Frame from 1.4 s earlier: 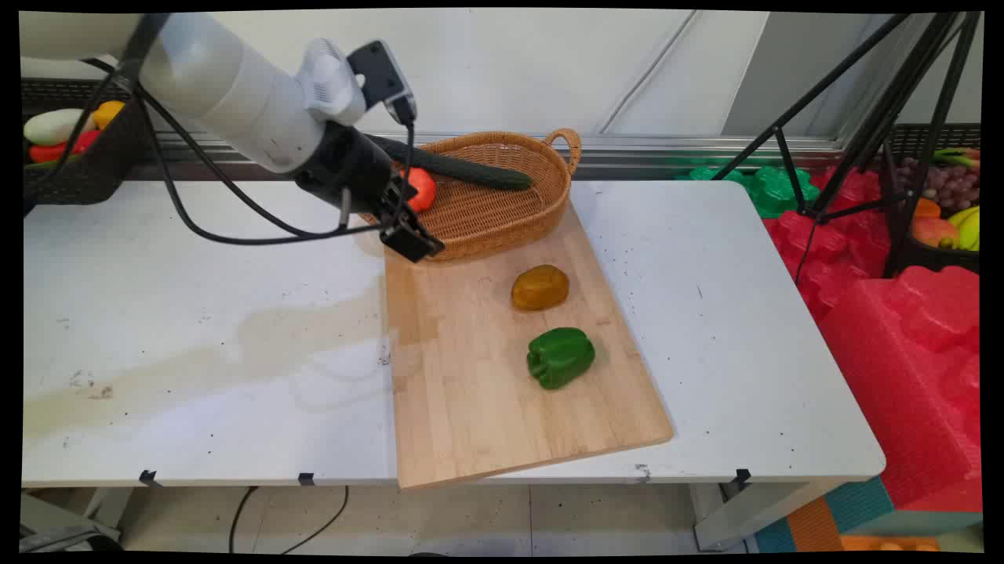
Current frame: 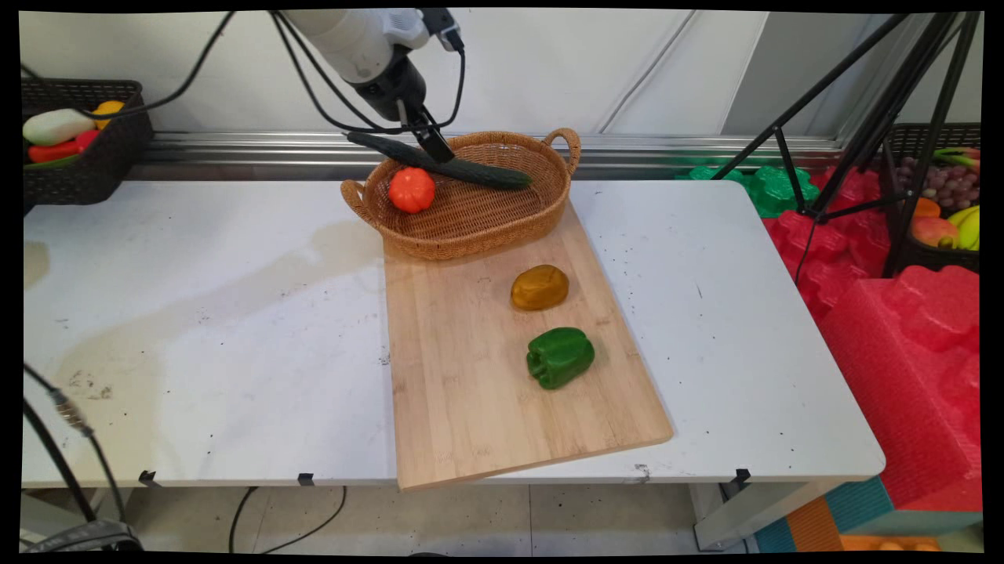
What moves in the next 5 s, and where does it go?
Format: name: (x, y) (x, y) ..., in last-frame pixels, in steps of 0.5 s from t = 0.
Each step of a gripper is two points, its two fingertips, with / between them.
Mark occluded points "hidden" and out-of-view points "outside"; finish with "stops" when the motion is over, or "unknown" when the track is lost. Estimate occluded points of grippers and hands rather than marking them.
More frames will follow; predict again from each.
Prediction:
dark green cucumber: (439, 163) (439, 163) (440, 163) (440, 162) (440, 156) (437, 143) (434, 129) (425, 138) (405, 184) (390, 241) (401, 290)
black robot gripper: (441, 163)/(452, 155) (447, 174)/(453, 158) (451, 179)/(454, 160) (452, 176)/(456, 161) (452, 169)/(455, 156) (449, 156)/(453, 142) (446, 143)/(450, 128) (434, 152)/(440, 135) (410, 200)/(421, 178) (396, 260)/(410, 235) (408, 309)/(423, 283)

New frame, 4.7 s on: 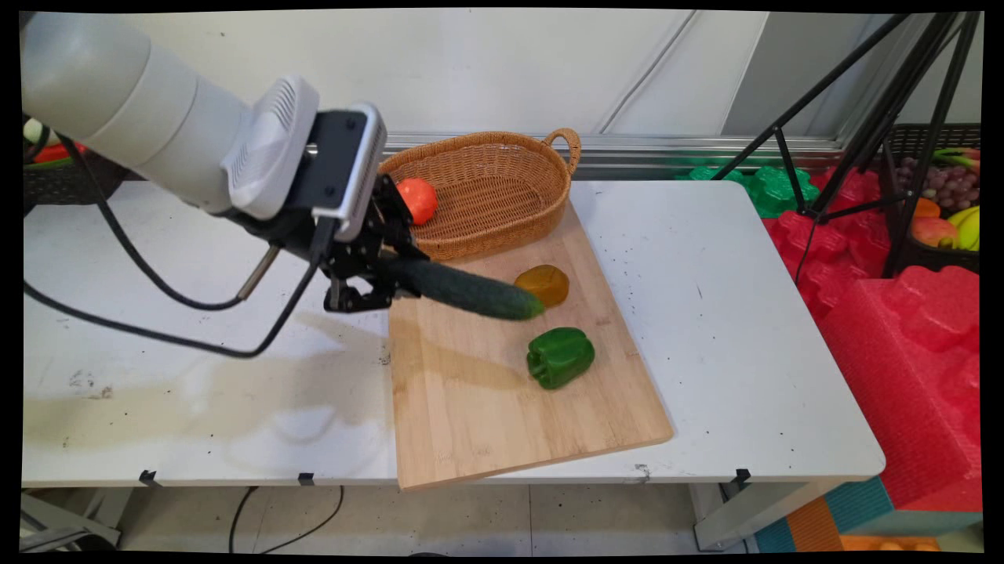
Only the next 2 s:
dark green cucumber: (386, 268) (414, 309) (433, 325) (452, 339) (466, 349)
black robot gripper: (394, 288)/(408, 262) (420, 326)/(436, 301) (437, 342)/(452, 318) (453, 355)/(468, 333) (464, 365)/(480, 345)

